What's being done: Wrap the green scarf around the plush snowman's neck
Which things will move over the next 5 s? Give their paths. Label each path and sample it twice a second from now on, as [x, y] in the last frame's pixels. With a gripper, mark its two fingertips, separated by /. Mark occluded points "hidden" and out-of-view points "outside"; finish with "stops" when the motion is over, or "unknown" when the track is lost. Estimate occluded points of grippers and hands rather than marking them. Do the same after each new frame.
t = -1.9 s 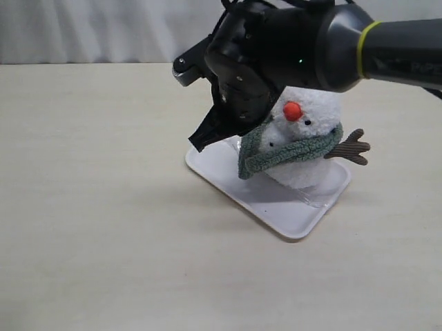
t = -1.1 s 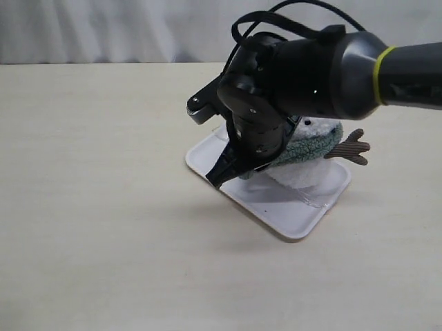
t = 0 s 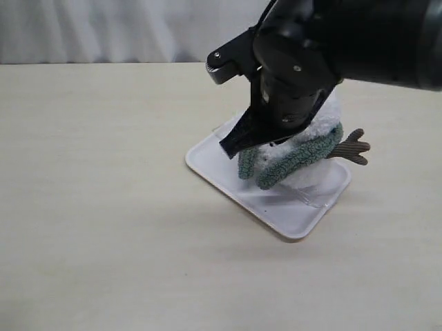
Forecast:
black robot gripper: [222, 144]/[230, 156] [262, 157]/[268, 165] [263, 149]/[267, 159] [296, 111]/[296, 123] [325, 83]/[322, 94] [318, 94]/[316, 104] [344, 70]/[341, 83] outside outside outside outside

